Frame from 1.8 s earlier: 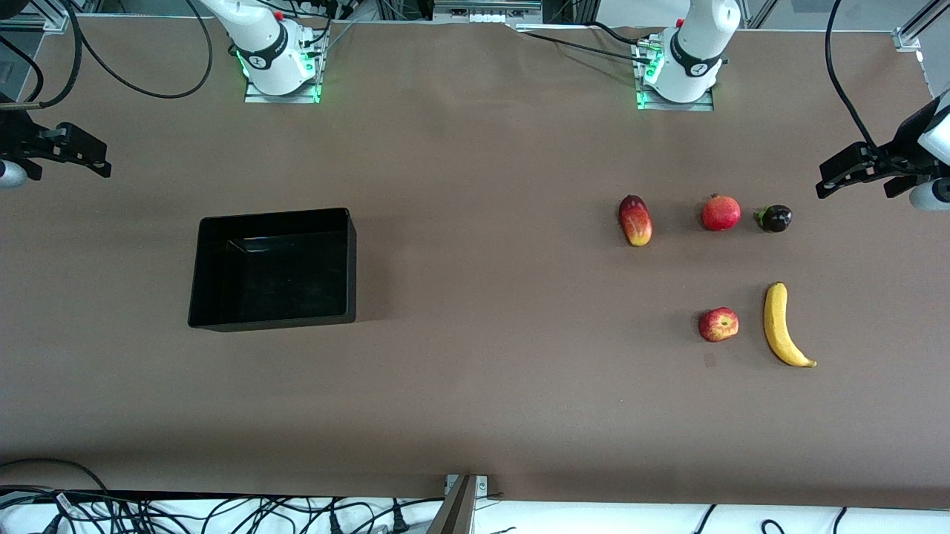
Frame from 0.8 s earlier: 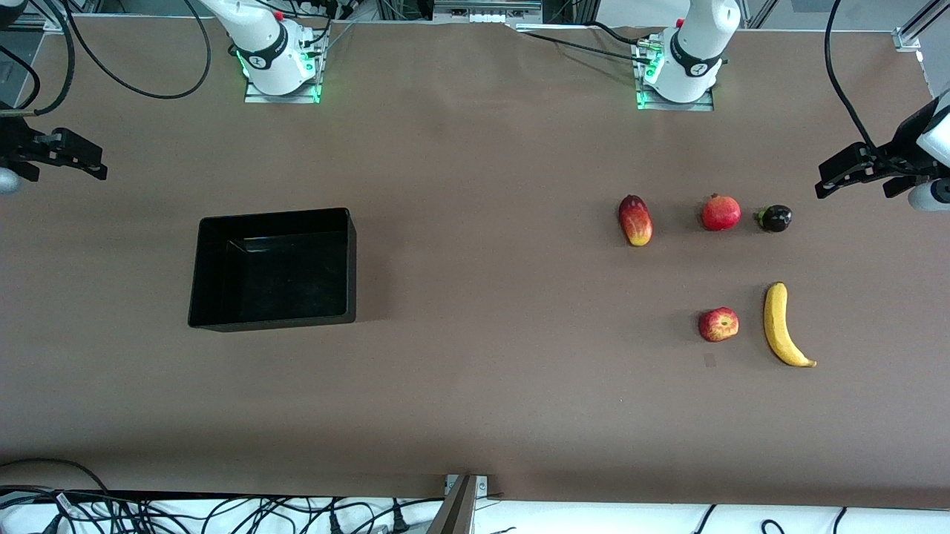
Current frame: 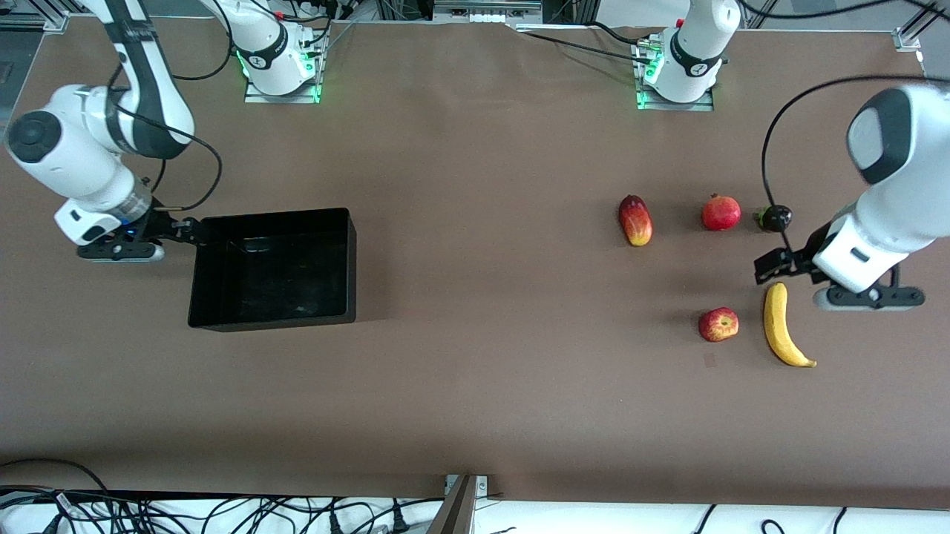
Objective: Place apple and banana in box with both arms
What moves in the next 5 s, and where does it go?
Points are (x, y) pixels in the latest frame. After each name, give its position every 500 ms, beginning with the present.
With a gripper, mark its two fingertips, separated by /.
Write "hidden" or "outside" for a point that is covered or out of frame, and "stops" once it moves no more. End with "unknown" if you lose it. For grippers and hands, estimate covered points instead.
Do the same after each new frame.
black box: (273, 268) (273, 268) (280, 277) (288, 286) (378, 288) (491, 268) (525, 270) (543, 271) stops
red-yellow apple: (718, 323) (718, 323) (718, 323) (718, 323) (718, 323) (718, 323) (718, 303) (672, 279) hidden hidden hidden
robot's left gripper: (758, 280)/(809, 280) (738, 330)/(784, 329) (724, 346)/(766, 343) (703, 347)/(742, 343) (700, 339)/(738, 335) (702, 337)/(728, 334) (705, 319)/(733, 317) (652, 296)/(681, 291) (578, 272)/(607, 267) (519, 264)/(545, 259) (506, 252)/(531, 248)
robot's right gripper: (158, 248)/(202, 248) (185, 266)/(219, 266) (204, 269)/(207, 270) (215, 282)/(217, 282) (298, 283)/(300, 283) (411, 260)/(414, 260) (453, 263)/(455, 263) (470, 262)/(475, 262) (432, 274)/(464, 279) (332, 277)/(375, 283) (203, 250)/(251, 256)

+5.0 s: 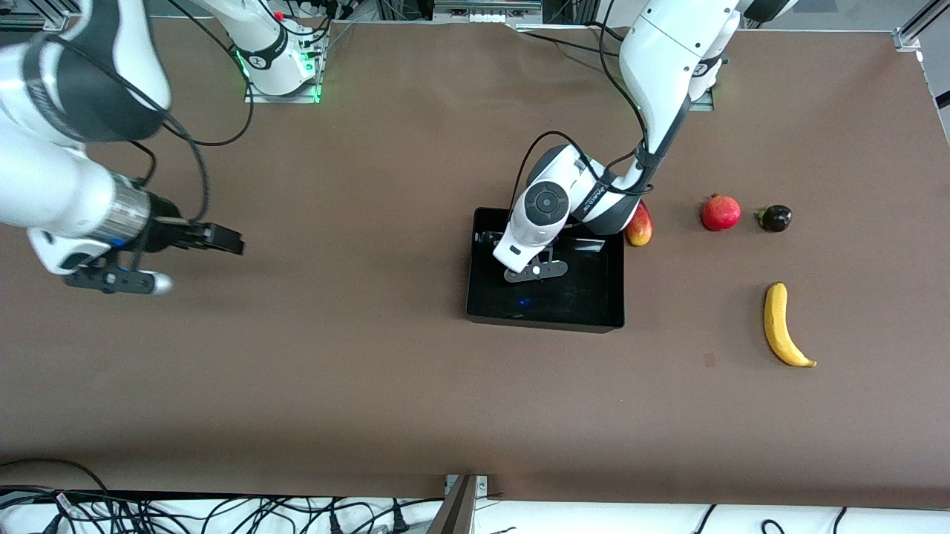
yellow banana: (782, 328) (782, 328) (782, 328) (782, 328) (782, 328) (782, 328) (781, 328) (774, 323) (760, 315) (674, 289) (588, 262)
robot's left gripper: (506, 251)/(532, 247) (510, 252)/(535, 248) (520, 258)/(558, 249) (594, 277)/(637, 266) (727, 296)/(771, 293) (754, 323)/(796, 324) (764, 327)/(796, 328) (770, 329)/(785, 330) (744, 318)/(759, 317) (626, 285)/(642, 282) (568, 262)/(583, 260)
robot's right gripper: (193, 246)/(242, 251) (70, 208)/(127, 208) (40, 194)/(103, 192) (40, 183)/(103, 180) (42, 182)/(104, 180) (44, 174)/(106, 172) (48, 178)/(110, 176) stops

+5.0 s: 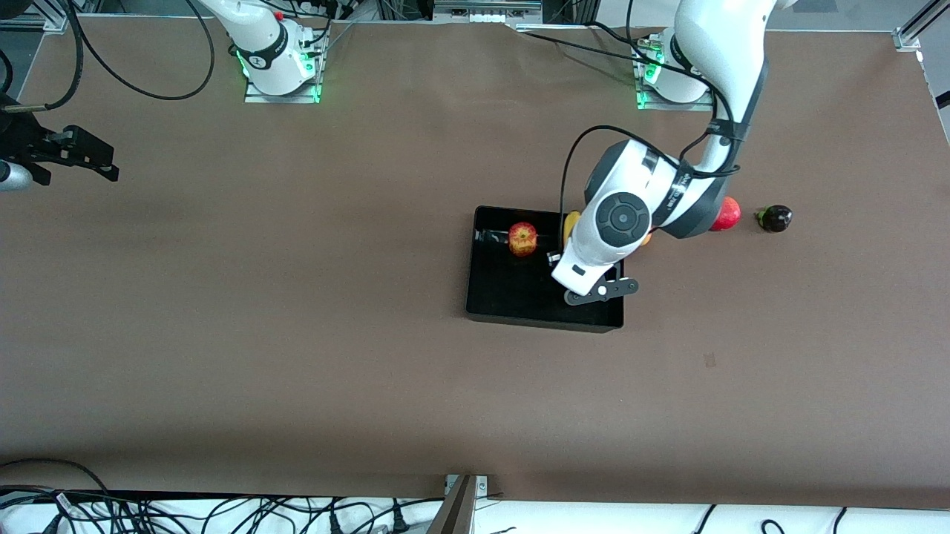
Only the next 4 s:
robot's left gripper: (565, 263)/(579, 260) (547, 271)/(561, 268) (548, 272)/(561, 269) (540, 273)/(572, 265) (576, 257)/(619, 243) (675, 215)/(724, 198) (773, 191)/(828, 175) (836, 179)/(898, 169) (849, 173)/(914, 167)

